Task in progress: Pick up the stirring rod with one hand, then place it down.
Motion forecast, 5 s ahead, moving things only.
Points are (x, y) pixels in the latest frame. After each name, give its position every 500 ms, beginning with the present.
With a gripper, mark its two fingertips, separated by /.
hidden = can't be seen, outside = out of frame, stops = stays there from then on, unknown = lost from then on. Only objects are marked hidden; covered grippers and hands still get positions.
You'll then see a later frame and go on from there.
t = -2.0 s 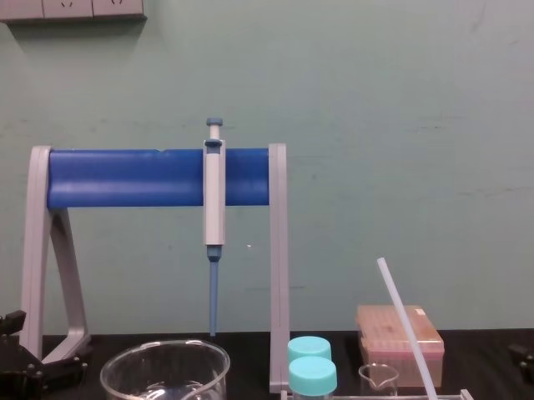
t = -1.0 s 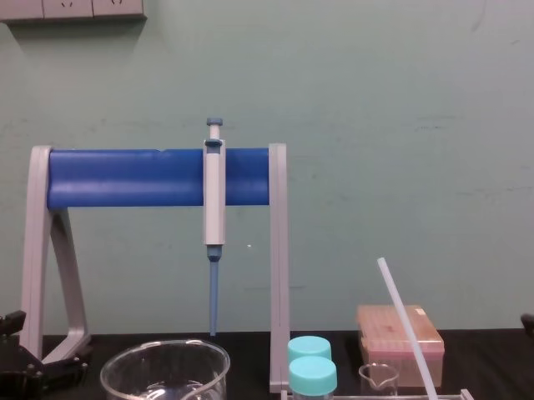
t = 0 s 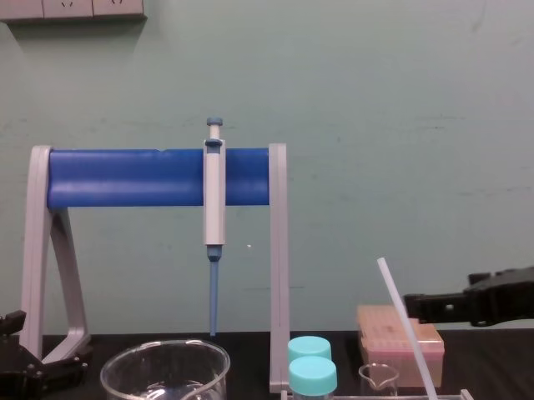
white plastic stirring rod: (422, 371) (422, 371) (422, 371) (422, 371) (426, 370) (435, 354) (441, 316) (446, 271) (442, 211) stops
right black gripper: (406, 306)/(471, 283) (389, 318)/(447, 298) (372, 330)/(422, 312) (365, 334)/(399, 322) (376, 325)/(387, 321) (388, 304)/(394, 302) (396, 264)/(402, 262) (402, 217)/(409, 215) (401, 159)/(409, 156) (397, 155)/(405, 153) (397, 156)/(406, 153)

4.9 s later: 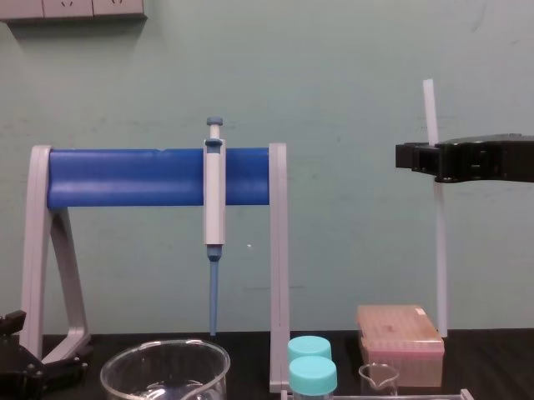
white plastic stirring rod: (439, 208) (439, 208) (439, 208) (439, 208) (449, 203) (458, 197) (461, 223) (455, 261) (448, 291) (448, 324) (449, 348)
right black gripper: (397, 156)/(406, 153) (397, 156)/(406, 154) (397, 156)/(406, 154) (397, 157)/(406, 154) (406, 150)/(414, 148) (414, 144)/(423, 141) (417, 169)/(426, 165) (412, 207)/(421, 203) (406, 236)/(415, 231) (407, 268)/(416, 264) (409, 291)/(418, 287)

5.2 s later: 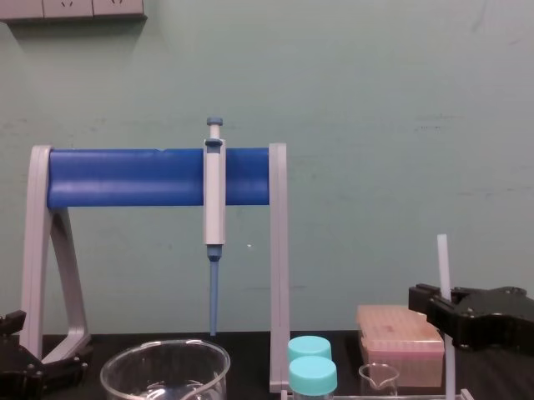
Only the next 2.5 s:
white plastic stirring rod: (449, 357) (439, 363) (428, 370) stops
right black gripper: (410, 299)/(419, 295) (400, 300)/(423, 292) (391, 301)/(426, 288) (405, 268)/(459, 252) (460, 281)/(521, 266) (467, 301)/(532, 284)

